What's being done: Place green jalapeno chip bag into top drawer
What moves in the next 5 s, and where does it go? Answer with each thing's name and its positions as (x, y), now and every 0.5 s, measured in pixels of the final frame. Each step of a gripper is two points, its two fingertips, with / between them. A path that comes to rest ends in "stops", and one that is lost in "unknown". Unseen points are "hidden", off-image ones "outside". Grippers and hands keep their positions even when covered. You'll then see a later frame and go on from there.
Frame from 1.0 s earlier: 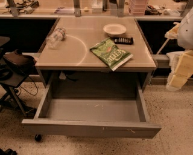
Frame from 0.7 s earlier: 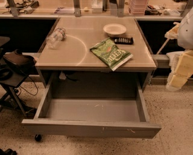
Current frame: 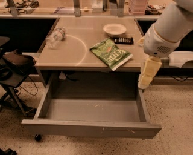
green jalapeno chip bag: (111, 54) (111, 54) (111, 54) (111, 54) (111, 54) (110, 52) (109, 52) (108, 52) (108, 53) (118, 46) (122, 43)
robot gripper with yellow fingers: (142, 87)/(138, 43) (121, 77)/(122, 42) (109, 68)/(115, 39) (110, 69)/(116, 40) (111, 72)/(116, 43) (111, 69)/(116, 47) (110, 67)/(114, 51) (110, 66)/(113, 54) (111, 65)/(112, 58) (122, 55)/(123, 50) (125, 52)/(126, 47)

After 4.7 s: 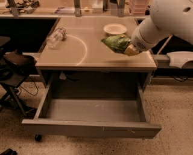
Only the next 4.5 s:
green jalapeno chip bag: (122, 44) (122, 42) (123, 40) (119, 58) (114, 84) (111, 91) (108, 92) (103, 94) (100, 96) (99, 97)
robot gripper with yellow fingers: (125, 52)/(126, 47) (125, 52)/(126, 47) (125, 52)/(126, 47) (120, 69)/(121, 64) (115, 94)/(116, 89) (112, 100)/(114, 96) (109, 101)/(111, 96) (104, 102)/(106, 97) (101, 103)/(102, 99) (100, 104)/(102, 101)

